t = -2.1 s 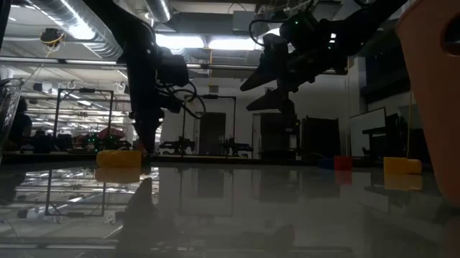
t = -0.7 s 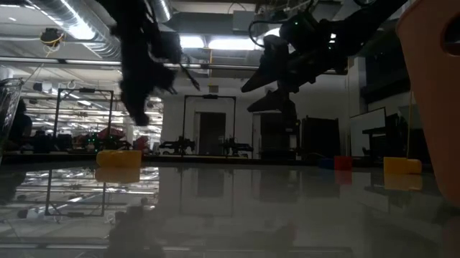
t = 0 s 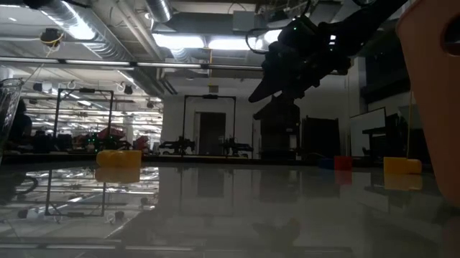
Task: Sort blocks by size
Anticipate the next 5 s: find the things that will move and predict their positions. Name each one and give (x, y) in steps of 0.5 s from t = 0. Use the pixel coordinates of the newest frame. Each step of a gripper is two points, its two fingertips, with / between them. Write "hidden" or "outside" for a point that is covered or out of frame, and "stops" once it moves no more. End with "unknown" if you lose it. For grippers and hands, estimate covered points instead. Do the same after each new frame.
large yellow block: (119, 159) (119, 159) (119, 159) (119, 159) (119, 159) (119, 159) (119, 159) (118, 159) (115, 159) (108, 159) (104, 159)
robot's left gripper: outside outside outside outside outside (141, 90)/(141, 88) (140, 135)/(139, 134) (134, 154)/(128, 152) (128, 154)/(125, 151) stops

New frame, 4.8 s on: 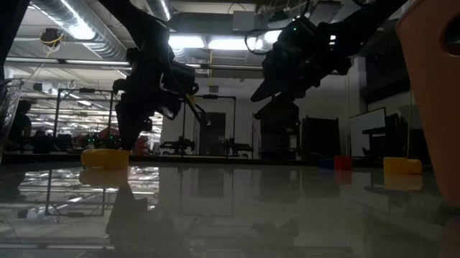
large yellow block: (105, 159) (102, 159) (102, 159) (102, 159) (101, 159) (98, 159) (102, 158) (109, 158) (135, 153) (215, 110) (250, 65)
robot's left gripper: (125, 152)/(124, 150) (122, 143)/(120, 139) (82, 133)/(82, 129) (95, 145)/(98, 143) (93, 146)/(98, 147) (81, 156)/(86, 158) (84, 164)/(88, 167) (94, 165)/(95, 167) (120, 159)/(122, 160) (211, 126)/(214, 121) (250, 81)/(251, 73)
robot's right gripper: (252, 99)/(256, 116) (253, 100)/(256, 117) (254, 103)/(258, 119) (254, 103)/(258, 119) (254, 103)/(258, 119) (256, 105)/(260, 121) (255, 104)/(259, 120) (255, 104)/(259, 120) (260, 70)/(260, 88) (281, 33)/(273, 54) (276, 18)/(268, 36)

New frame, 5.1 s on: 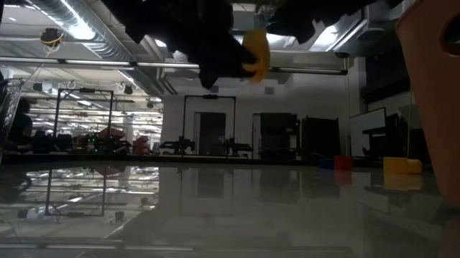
large yellow block: (255, 56) (260, 29) (262, 19) (256, 30) (258, 30) (262, 32) (272, 26) hidden hidden hidden hidden
robot's left gripper: (254, 73)/(254, 65) (259, 46)/(257, 37) (262, 38)/(260, 28) (251, 46)/(248, 33) (251, 45)/(249, 32) (252, 44)/(251, 30) (252, 49)/(248, 24) (232, 75)/(225, 54) (233, 73)/(225, 53) (233, 74)/(226, 53) (230, 36)/(222, 15)
robot's right gripper: (277, 11)/(268, 29) (284, 6)/(270, 19) (280, 28)/(265, 36) (290, 4)/(271, 15) (285, 23)/(265, 32) (271, 32)/(258, 38) (270, 35)/(266, 38) outside outside outside outside

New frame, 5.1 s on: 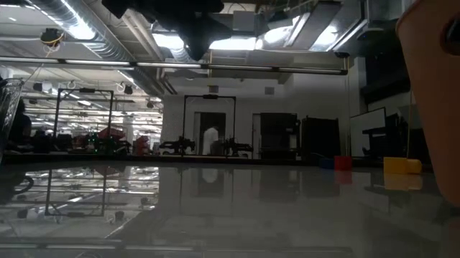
robot's left gripper: (229, 33)/(220, 13) outside outside outside outside (323, 39)/(328, 24) (313, 60)/(318, 50) (308, 68)/(312, 59) (308, 68)/(312, 58) (308, 68)/(312, 58) (306, 70)/(310, 61)
robot's right gripper: outside outside outside outside outside (406, 65)/(406, 72) (408, 101)/(412, 101) (402, 120)/(407, 120) (422, 153)/(426, 151) (412, 153)/(416, 151) (420, 165)/(422, 161)

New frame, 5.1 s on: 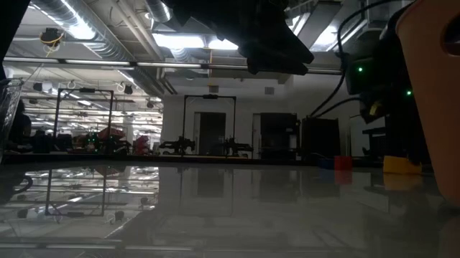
large yellow block: (402, 165) (389, 165) (385, 165) (385, 165) (383, 165) (380, 165) (374, 165) (368, 164) (300, 129) hidden hidden
robot's left gripper: (306, 70)/(310, 61) (307, 70)/(310, 61) (307, 70)/(310, 61) (306, 71)/(310, 62) (300, 78)/(303, 70) (300, 78)/(303, 70) (300, 78)/(303, 70) (293, 65)/(295, 55) (228, 25)/(228, 13) (174, 10)/outside (203, 18)/(204, 2)
robot's right gripper: (422, 166)/(423, 162) (403, 169)/(405, 166) (384, 150)/(385, 148) (372, 149)/(380, 149) (382, 150)/(390, 150) (385, 165)/(393, 165) (378, 170)/(387, 170) (373, 169)/(380, 170) (305, 124)/(308, 131) (269, 57)/(269, 68) outside

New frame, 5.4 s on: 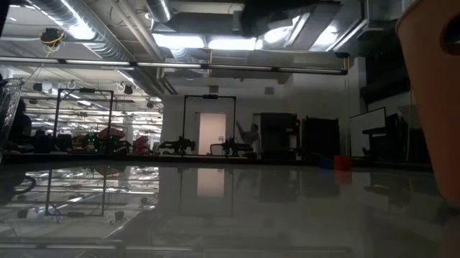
red block: (343, 163) (343, 163) (343, 163) (343, 163) (343, 163) (343, 163) (343, 163) (342, 163) (328, 155) (310, 144) (276, 115)
robot's left gripper: outside (345, 22)/outside (307, 64)/(316, 52) (282, 81)/(288, 72) (271, 83)/(276, 75) (271, 84)/(275, 76) (271, 84)/(275, 76) (270, 85)/(275, 77) (269, 86)/(273, 78) (272, 82)/(275, 74) (266, 88)/(269, 80)
robot's right gripper: outside outside (325, 56)/(326, 61) (320, 100)/(323, 103) (351, 138)/(347, 134) (355, 157)/(350, 151) (351, 162)/(344, 155) (349, 166)/(343, 162) (347, 165)/(345, 164) (313, 141)/(311, 145) (273, 109)/(269, 111)

